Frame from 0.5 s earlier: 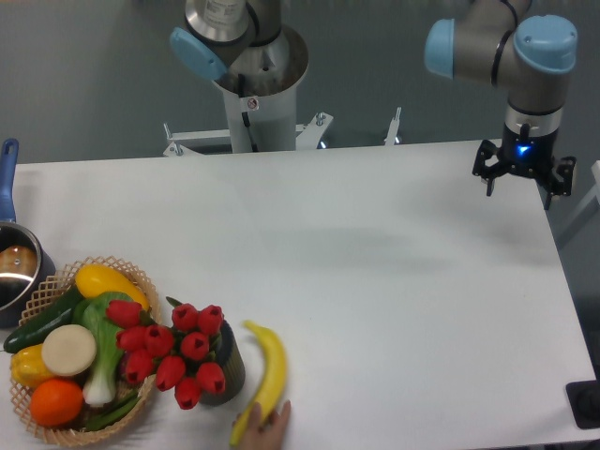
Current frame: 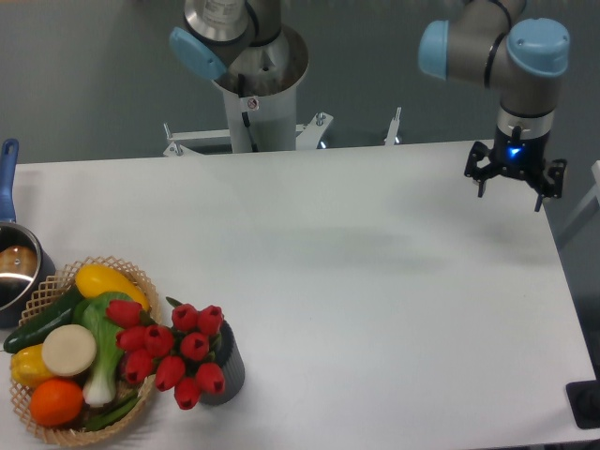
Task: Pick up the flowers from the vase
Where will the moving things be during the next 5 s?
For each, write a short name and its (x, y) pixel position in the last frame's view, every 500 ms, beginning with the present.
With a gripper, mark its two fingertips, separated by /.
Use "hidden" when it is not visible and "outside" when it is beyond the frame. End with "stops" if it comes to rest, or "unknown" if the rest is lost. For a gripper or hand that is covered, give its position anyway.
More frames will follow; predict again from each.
red tulip bouquet: (174, 352) (174, 352) (174, 352) (174, 352) (174, 352) (174, 352) (174, 352) (168, 346) (174, 339) (184, 335) (191, 330)
gripper: (534, 207)/(482, 194) (488, 219)/(437, 204) (429, 249)/(375, 228) (354, 293)/(306, 259) (305, 311)/(260, 269) (256, 361)/(219, 310) (226, 369)/(192, 316) (201, 357)/(175, 315) (190, 339)/(190, 339) (212, 332)/(212, 332) (208, 326)/(208, 326)

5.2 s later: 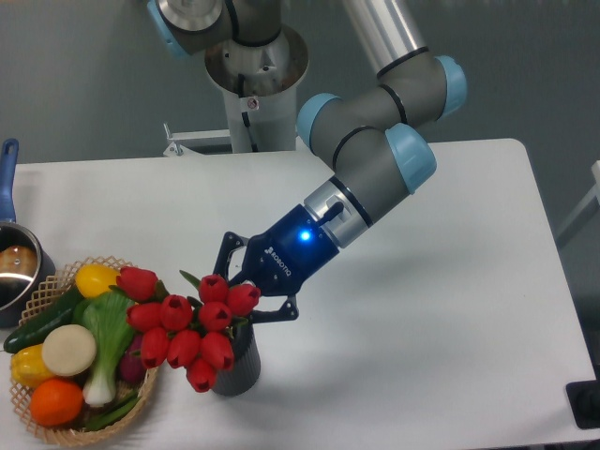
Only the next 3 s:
red tulip bouquet: (190, 326) (199, 311) (213, 295) (234, 274) (287, 255) (369, 266) (456, 300)
gripper: (206, 322)/(206, 322) (211, 310)/(211, 310) (231, 299)/(231, 299) (246, 284)/(246, 284) (272, 271)/(272, 271) (378, 260)/(378, 260) (462, 296)/(462, 296)

